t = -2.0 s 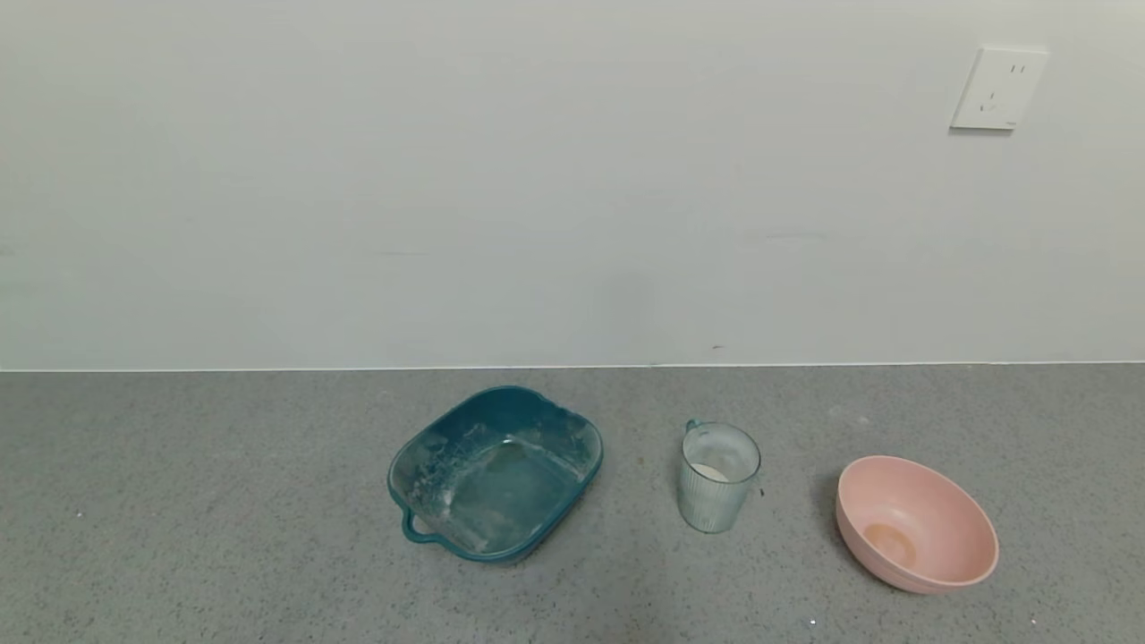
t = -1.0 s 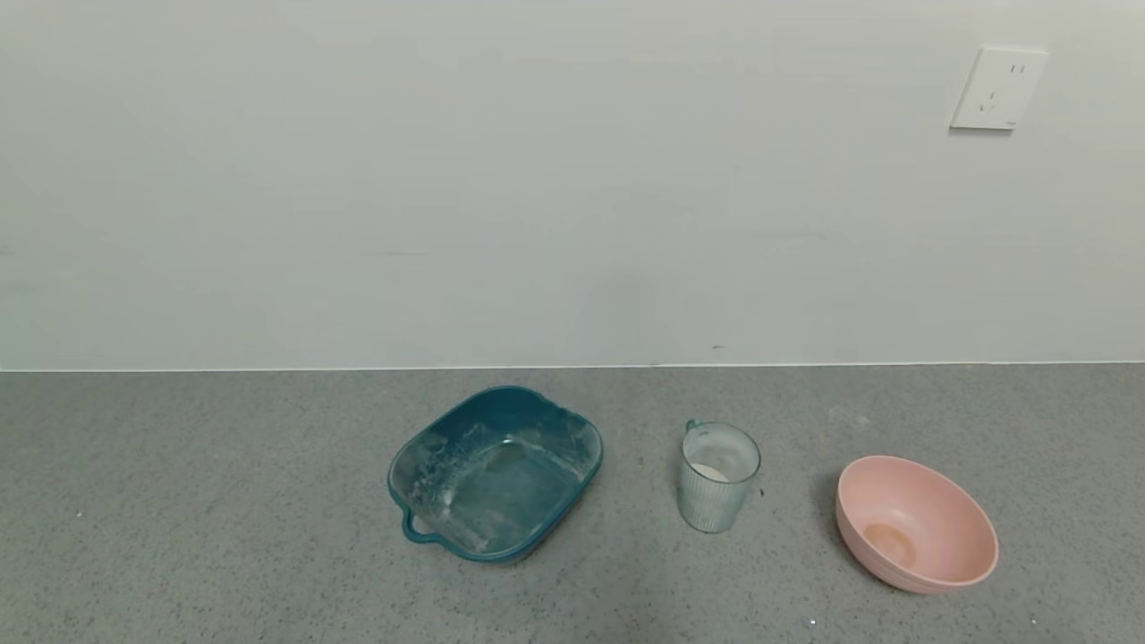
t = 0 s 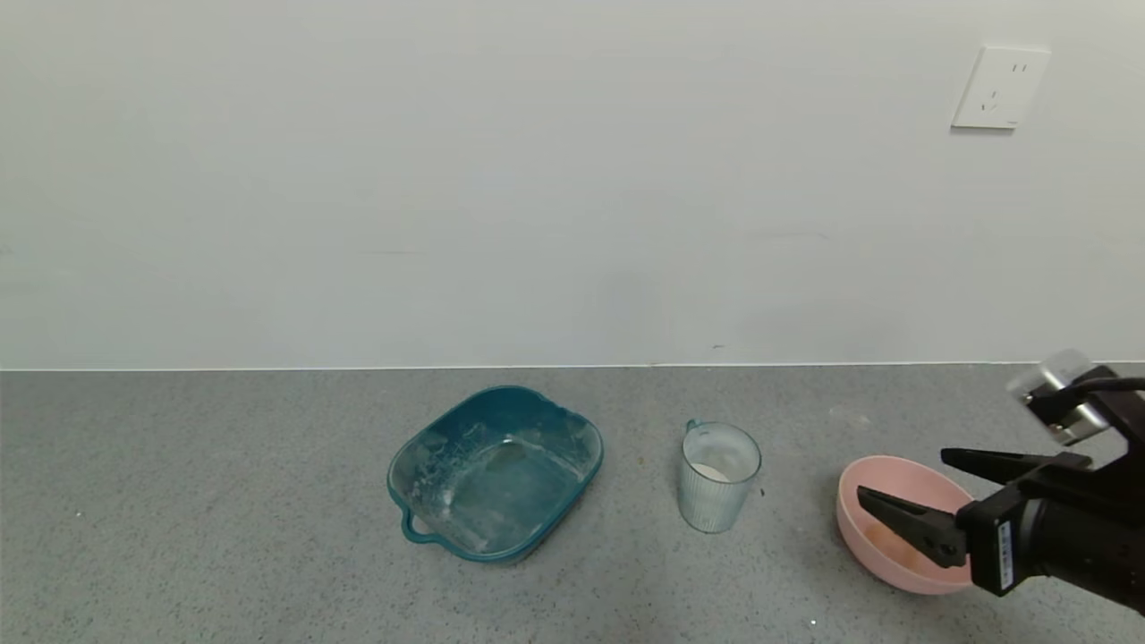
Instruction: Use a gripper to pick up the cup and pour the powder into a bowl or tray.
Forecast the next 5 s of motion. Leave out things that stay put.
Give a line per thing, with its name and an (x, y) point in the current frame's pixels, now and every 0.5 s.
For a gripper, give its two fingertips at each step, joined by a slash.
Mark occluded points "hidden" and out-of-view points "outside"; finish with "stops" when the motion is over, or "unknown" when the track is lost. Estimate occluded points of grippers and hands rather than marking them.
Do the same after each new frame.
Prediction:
robot's right gripper: (864, 495)/(944, 456) (765, 520)/(840, 479) (731, 537)/(803, 500) (713, 533)/(783, 502) (704, 528)/(775, 499) (694, 518)/(765, 493) (687, 520)/(759, 496) (681, 511)/(752, 488) (677, 496)/(747, 476) (676, 490)/(745, 470) (677, 485)/(737, 467)

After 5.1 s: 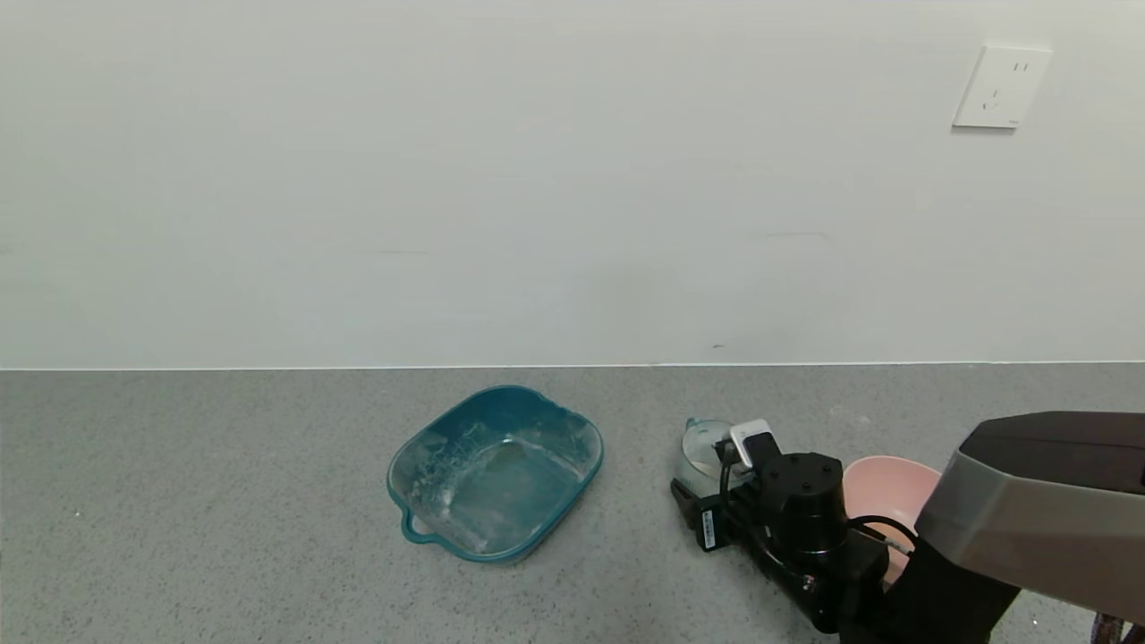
clear cup with white powder: (716, 472) (716, 471) (721, 458) (751, 427) (857, 404) (963, 382) (1023, 407) (1021, 425) (1016, 447) (1013, 455) (1009, 462)
robot's right gripper: (680, 483)/(735, 468) (681, 482)/(734, 467) (682, 473)/(737, 456) (704, 432)/(761, 413) (806, 366)/(871, 348) (917, 389)/(987, 363) (983, 439)/(1050, 400) (1006, 463)/(1063, 409) (1017, 485)/(1056, 419) (1034, 495)/(1047, 422) (1039, 494)/(1039, 420)

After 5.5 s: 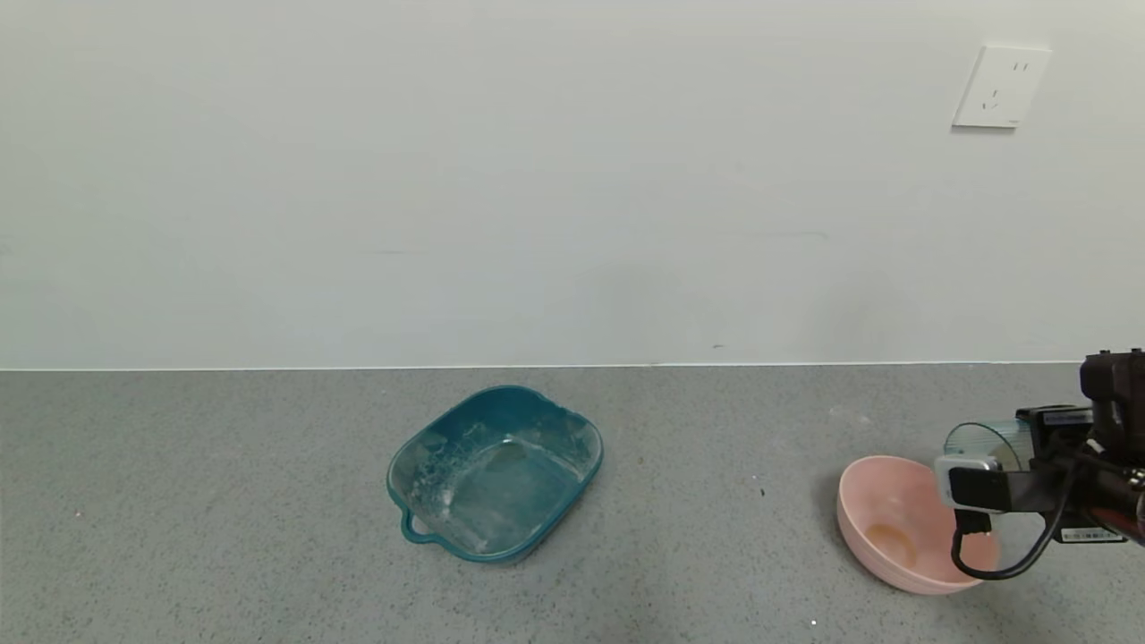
clear cup with white powder: (1005, 469) (995, 469) (994, 468) (990, 467) (988, 467) (989, 468) (988, 471) (992, 475) (1006, 482) (1031, 482) (1053, 476)
robot's right gripper: (1037, 492)/(1025, 418) (1032, 489)/(1010, 416) (1033, 490)/(1008, 418) (1035, 489)/(1006, 417) (1034, 491)/(1005, 419) (1034, 493)/(1004, 420) (1036, 496)/(1005, 424) (1036, 497)/(1015, 423) (1031, 512)/(1033, 437) (1028, 532)/(1059, 463) (1049, 513)/(1111, 456)

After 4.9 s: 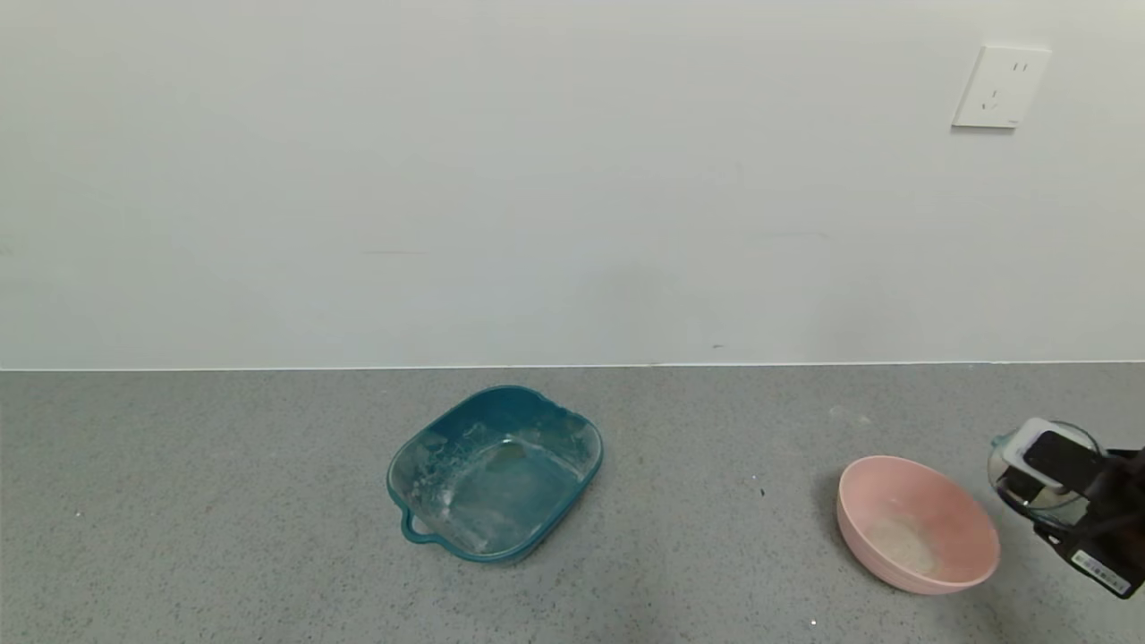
clear cup with white powder: (1052, 483) (1053, 427) (954, 368) (857, 365) (778, 374) (738, 390) (724, 412) (723, 418) stops
robot's right gripper: (1049, 522)/(1105, 461) (1012, 445)/(1100, 420) (898, 377)/(977, 370) (793, 357)/(860, 354) (735, 383)/(794, 378) (703, 393)/(757, 387) (691, 414)/(743, 408) (687, 418)/(745, 411) (685, 420)/(748, 412) (695, 432)/(763, 420) (727, 427)/(806, 410)

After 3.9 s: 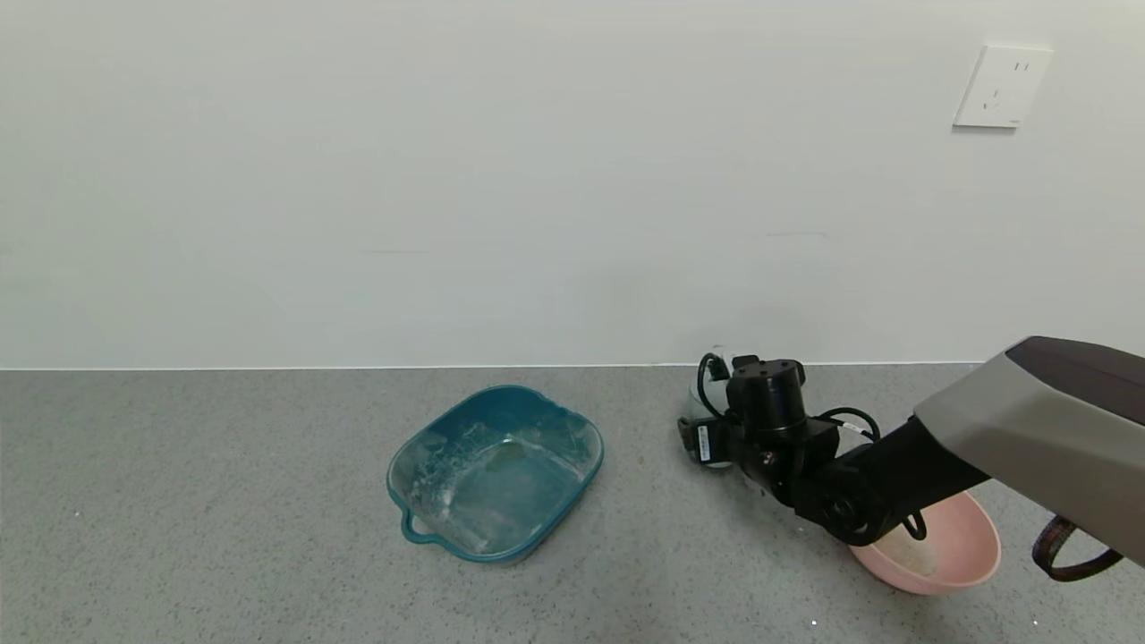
robot's right gripper: (685, 420)/(747, 412) (692, 431)/(758, 420) (714, 430)/(789, 415) (800, 417)/(894, 397) (994, 498)/(1102, 469) outside outside outside outside/(1098, 537) outside outside

